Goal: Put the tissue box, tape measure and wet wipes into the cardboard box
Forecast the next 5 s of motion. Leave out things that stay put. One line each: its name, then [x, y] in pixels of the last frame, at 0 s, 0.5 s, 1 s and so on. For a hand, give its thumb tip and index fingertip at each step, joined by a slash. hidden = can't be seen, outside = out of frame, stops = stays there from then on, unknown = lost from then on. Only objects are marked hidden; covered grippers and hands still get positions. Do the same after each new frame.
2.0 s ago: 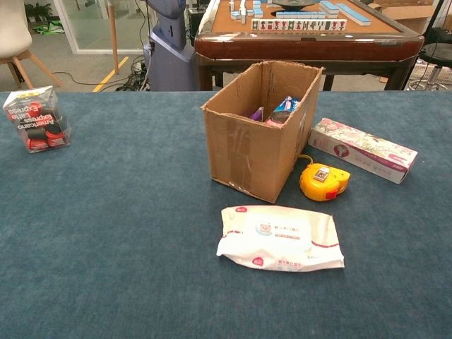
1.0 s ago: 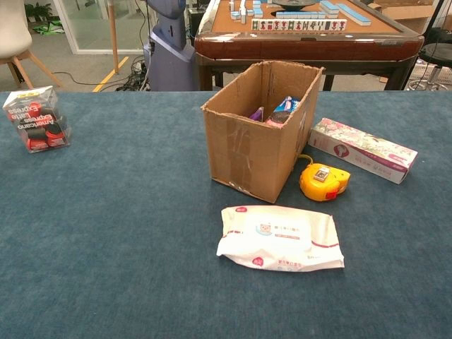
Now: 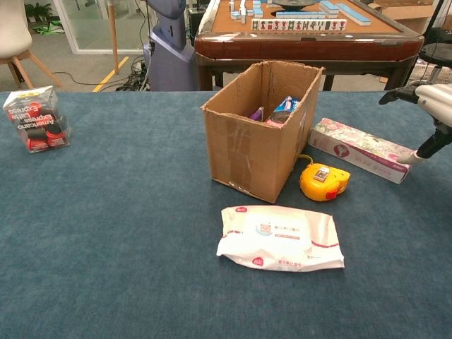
long pink floral tissue box: [362, 150] [362, 150] [366, 148] [369, 146] [370, 146] [370, 146] [368, 147] [393, 120] [418, 72] [394, 36] [336, 34]
silver five-fingered robot hand: [399, 161]/[380, 103] [381, 169]/[363, 117] [394, 164]/[381, 114] [408, 156]/[397, 107] [378, 163]/[364, 117] [368, 163]/[359, 121] [364, 154]/[356, 129] [395, 130]/[384, 100] [432, 83]/[412, 49] [414, 44]/[384, 10] [355, 40]/[323, 9]

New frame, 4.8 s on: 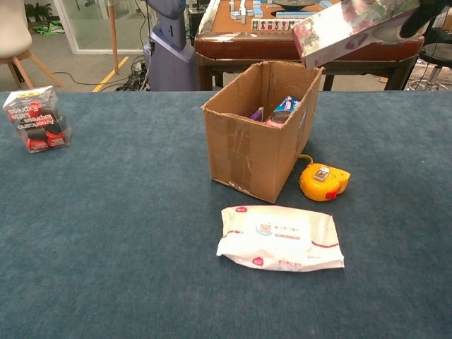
long pink floral tissue box: [359, 28] [302, 45] [282, 69] [284, 77] stops
yellow tape measure: [323, 182] [323, 182] [323, 182] [323, 182] [323, 182] [323, 182] [323, 182] [323, 182] [320, 181] [319, 181] [320, 163]
silver five-fingered robot hand: [375, 34]/[345, 1] [324, 49]/[292, 20] [318, 69]/[279, 35] [312, 70]/[268, 25] [349, 98]/[298, 48] [375, 142]/[327, 101] [366, 177]/[329, 143] [345, 190]/[315, 159] [333, 195]/[303, 166] [330, 197]/[301, 168] [332, 182]/[299, 147]

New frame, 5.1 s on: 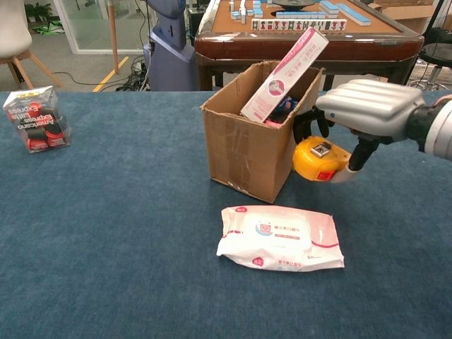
yellow tape measure: [320, 159] [313, 108] [285, 67] [275, 52] [260, 97] [254, 115] stops
silver five-fingered robot hand: [333, 179]/[299, 142] [326, 132]/[288, 88] [297, 92]/[263, 45] [286, 76]/[258, 32] [280, 86]/[249, 41] [300, 118]/[257, 69] [312, 178]/[255, 131] [302, 236]/[242, 195] [287, 266]/[228, 229] [256, 271]/[203, 235] [258, 272]/[206, 237]

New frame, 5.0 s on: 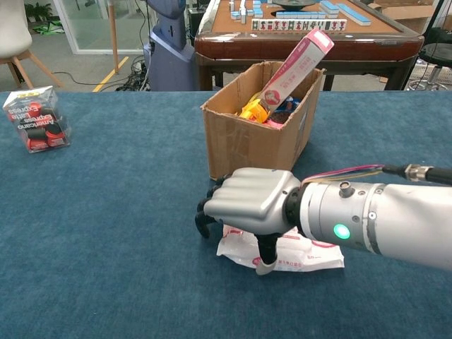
white and pink wet wipes pack: [280, 239] [288, 239] [311, 240] [335, 241] [349, 242] [349, 242] [349, 242] [350, 244] [358, 248] [364, 239] [339, 191]
silver five-fingered robot hand: [258, 272]/[206, 237] [280, 278]/[229, 243] [321, 285]/[261, 248] [359, 277]/[295, 236] [387, 269]/[319, 217] [392, 265]/[325, 205] [382, 269]/[321, 215] [374, 273]/[316, 220] [374, 275]/[318, 222] [371, 264]/[323, 212] [348, 218]/[301, 161]

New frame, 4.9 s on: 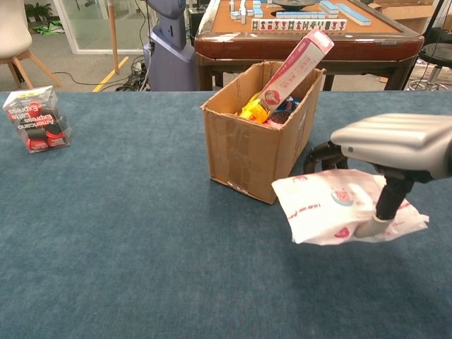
white and pink wet wipes pack: [347, 206] [304, 129] [269, 71] [284, 45] [289, 51] [285, 67] [263, 97] stops
silver five-fingered robot hand: [357, 233]/[309, 177] [312, 157]/[266, 97] [274, 99]/[237, 39] [285, 72]/[248, 19] [292, 76]/[255, 30] [294, 82]/[255, 39] [294, 81]/[243, 31] [309, 72]/[251, 14] outside outside outside

